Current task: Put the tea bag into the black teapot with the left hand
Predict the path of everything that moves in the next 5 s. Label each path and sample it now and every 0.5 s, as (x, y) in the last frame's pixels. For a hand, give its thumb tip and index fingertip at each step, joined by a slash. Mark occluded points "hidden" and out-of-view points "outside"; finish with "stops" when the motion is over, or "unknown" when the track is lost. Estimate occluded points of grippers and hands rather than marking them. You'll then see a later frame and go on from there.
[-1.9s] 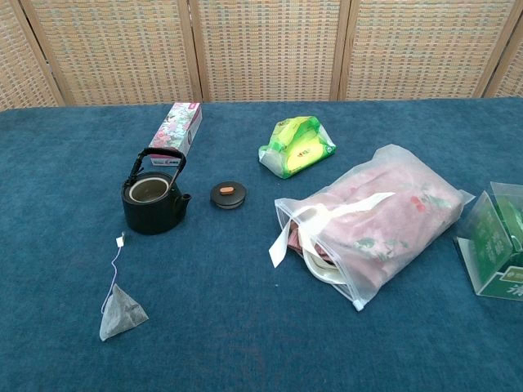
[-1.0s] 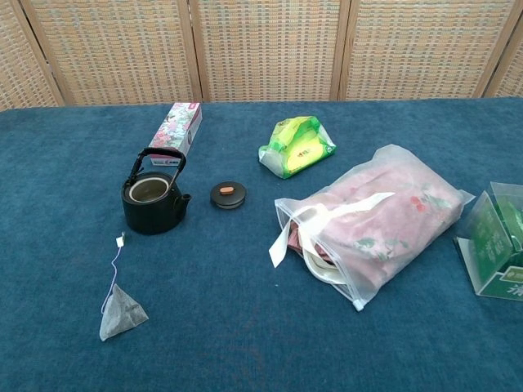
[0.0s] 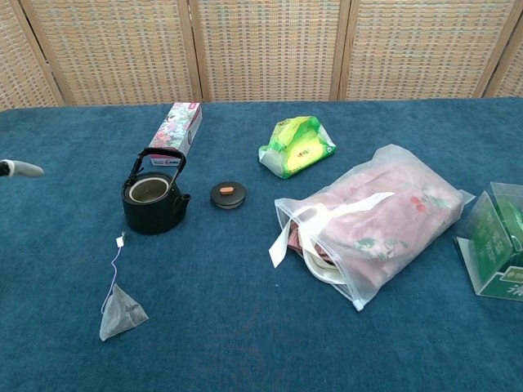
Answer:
left robot hand: (0, 208)/(43, 172) (30, 237)/(87, 209) (72, 254)/(124, 230) (75, 260)/(127, 237) (41, 276)/(98, 251) (16, 269)/(70, 245) (2, 249)/(55, 202) (17, 247)/(52, 216) (38, 251)/(55, 240) (51, 264)/(60, 250) (57, 265)/(67, 252)

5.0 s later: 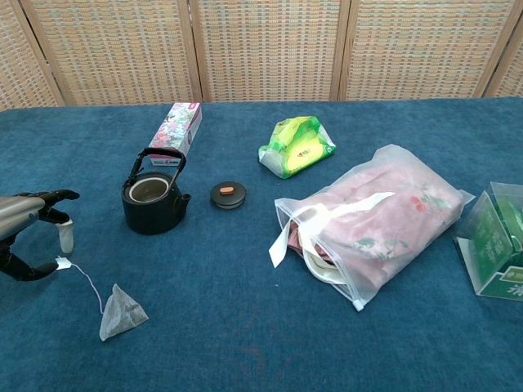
pyramid tea bag with string and tag: (122, 313) (122, 313) (122, 313) (121, 312) (115, 309) (112, 284) (98, 195) (123, 198) (122, 175) (139, 171) (150, 175)
left robot hand: (57, 265)/(67, 252) (62, 266)/(69, 256) (67, 265)/(71, 258) (67, 253)/(71, 254) (59, 233)/(65, 238) (54, 189)/(62, 197) (60, 128)/(69, 139) (69, 85)/(80, 96) (87, 89)/(96, 100) (107, 78)/(116, 89) (119, 79)/(128, 90)

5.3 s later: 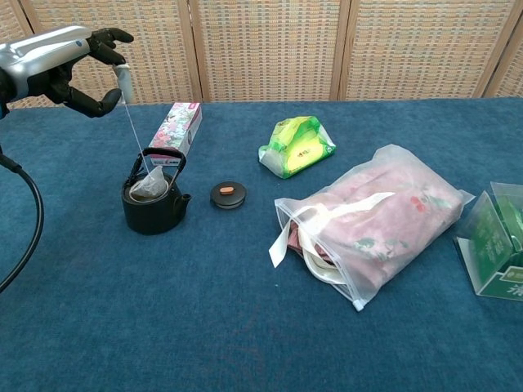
left robot hand: (119, 91)/(127, 102) (101, 121)/(110, 131) (70, 172)/(78, 183) (61, 197)/(80, 197) (52, 215)/(83, 193) (48, 229)/(85, 177) (41, 204)/(85, 156) (59, 195)/(108, 164) (83, 192)/(137, 178) (102, 198)/(152, 187) (101, 203)/(146, 194)

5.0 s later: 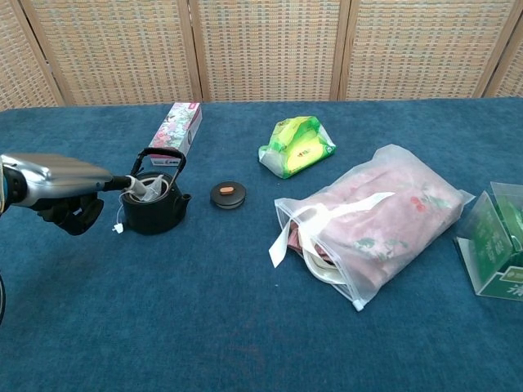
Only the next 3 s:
left robot hand: (101, 203)/(145, 194) (107, 208)/(149, 197) (89, 188)/(138, 167) (54, 173)/(110, 135) outside outside outside

